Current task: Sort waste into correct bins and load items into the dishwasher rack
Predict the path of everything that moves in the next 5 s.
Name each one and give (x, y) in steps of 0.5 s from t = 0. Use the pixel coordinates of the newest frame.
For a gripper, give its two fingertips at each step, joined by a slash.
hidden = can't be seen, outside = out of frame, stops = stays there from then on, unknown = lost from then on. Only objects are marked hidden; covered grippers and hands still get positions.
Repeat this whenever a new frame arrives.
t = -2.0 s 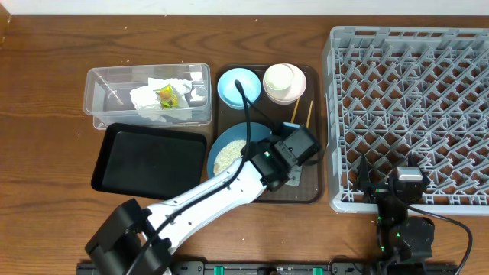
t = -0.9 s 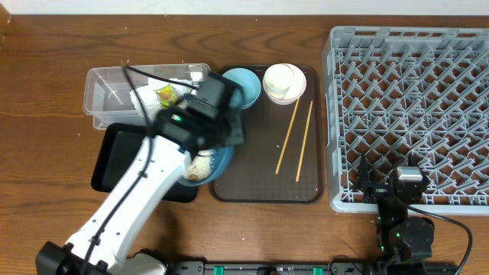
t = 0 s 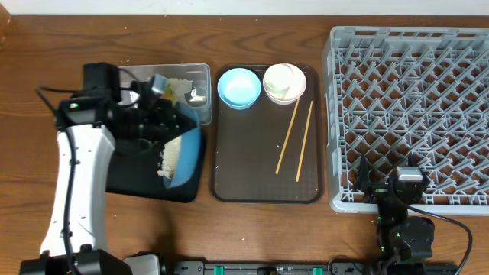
large blue plate: (182, 145) (167, 141) (152, 141) (143, 139) (141, 138) (145, 137) (146, 139) (146, 141) (140, 144) (139, 148) (140, 148)
pile of rice: (170, 157) (151, 162) stops
robot's left gripper: (195, 114)/(196, 114) (165, 109)/(166, 109) (134, 106)/(134, 106) (125, 109)/(125, 109) (124, 109)/(124, 108) (130, 108)/(130, 108) (130, 108)/(130, 108) (132, 111)/(132, 110) (131, 114)/(131, 113) stops
robot's right gripper: (364, 155)/(407, 156) (364, 155)/(407, 156) (364, 155)/(407, 156) (364, 155)/(407, 156) (364, 155)/(407, 156) (364, 155)/(407, 156) (348, 160)/(387, 155) (354, 164)/(394, 163) (320, 136)/(338, 134) (292, 147)/(299, 147) (284, 143)/(290, 144)

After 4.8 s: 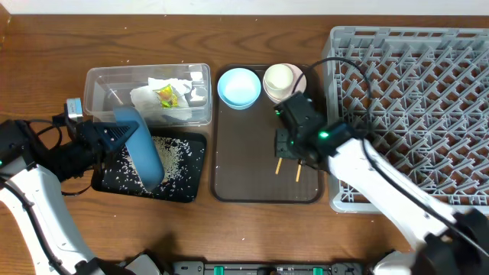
large blue plate: (140, 148) (140, 148) (140, 148) (140, 149) (140, 149) (142, 150) (174, 150) (198, 153) (215, 149) (226, 147) (235, 145)
wooden chopstick: (287, 136) (287, 136) (287, 136) (288, 136) (301, 131) (332, 117) (372, 112) (370, 107) (358, 112) (355, 114) (354, 115)
robot's left gripper: (132, 116)/(132, 116) (132, 116)/(132, 116) (132, 116)/(132, 116) (131, 117)/(132, 117) (131, 117)/(131, 117) (133, 117)/(133, 117) (189, 122)/(189, 121) (243, 137)/(244, 137) (267, 141)/(268, 141) (271, 134)/(272, 134) (272, 128)/(273, 128)
robot's right gripper: (283, 143)/(292, 144) (285, 145)/(291, 145) (287, 147)/(289, 147) (283, 145)/(288, 146) (288, 147)/(288, 147) (321, 130)/(321, 130) (375, 126)/(375, 126) (372, 122)/(372, 122) (360, 125)/(360, 125) (356, 129)/(357, 129) (356, 128)/(357, 128)

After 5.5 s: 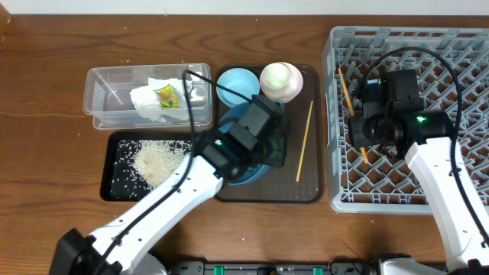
large blue plate: (244, 144) (248, 141) (267, 155) (273, 156) (270, 155) (270, 155) (270, 155) (270, 155) (265, 156) (261, 159) (259, 160)
wooden chopstick: (353, 115) (346, 134) (346, 144) stops
robot's left gripper: (289, 139)/(289, 139) (291, 136)/(292, 136) (286, 131)/(302, 135) (268, 119)/(289, 125) (164, 126)/(187, 119) (111, 143)/(138, 128) (97, 149)/(131, 126) stops
robot's right gripper: (356, 128)/(357, 128) (355, 128)/(358, 128) (354, 128)/(356, 127) (335, 124)/(341, 124) (297, 146)/(300, 146) (238, 162)/(242, 160) (230, 158)/(230, 158) (257, 164)/(257, 164) (238, 167)/(238, 167) (218, 158)/(221, 157) (249, 132)/(254, 131)

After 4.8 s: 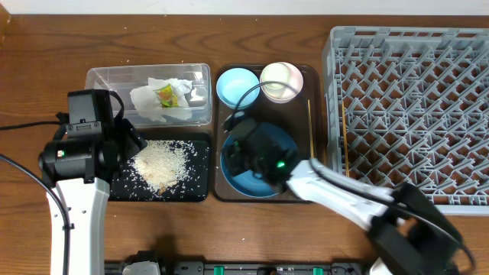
robot's right gripper: (222, 153)/(227, 151) (298, 136)/(303, 136) (316, 141)/(316, 141) (297, 153)/(297, 153) (300, 150)/(304, 150) (308, 144)/(313, 144) (309, 143)/(315, 143) (307, 145)/(315, 145) stops

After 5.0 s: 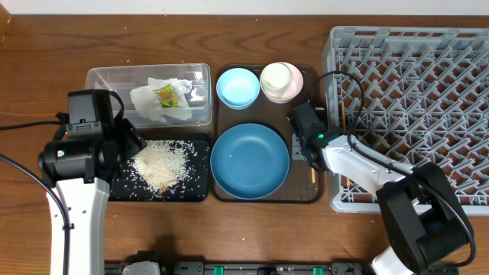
wooden chopstick: (311, 141) (306, 141) (306, 141) (307, 141) (311, 115) (361, 108) (353, 127) (346, 142) stops
robot's right gripper: (305, 147)/(315, 147) (306, 146)/(310, 146) (306, 146)/(310, 146) (308, 146)/(308, 146) (312, 122)/(312, 122) (360, 117)/(360, 117) (350, 127)/(350, 127) (345, 128)/(352, 128) (320, 105)/(330, 104) (301, 63)/(309, 62) (270, 41)/(281, 38)

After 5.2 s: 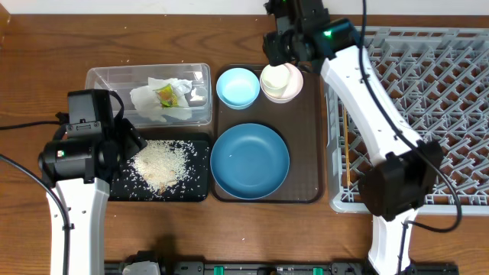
white cup: (275, 78) (275, 78) (275, 78) (275, 78) (275, 78) (275, 78) (275, 78) (276, 80) hidden (331, 63) (325, 67)
robot's right gripper: (265, 48)/(280, 44) (254, 71)/(258, 70) (251, 78)/(256, 77) (260, 75)/(265, 73) (263, 81)/(268, 79) (264, 84)/(269, 82) (265, 87)/(269, 85) (266, 84)/(266, 84) (292, 51)/(292, 51) (332, 58)/(332, 58) (334, 64)/(334, 64)

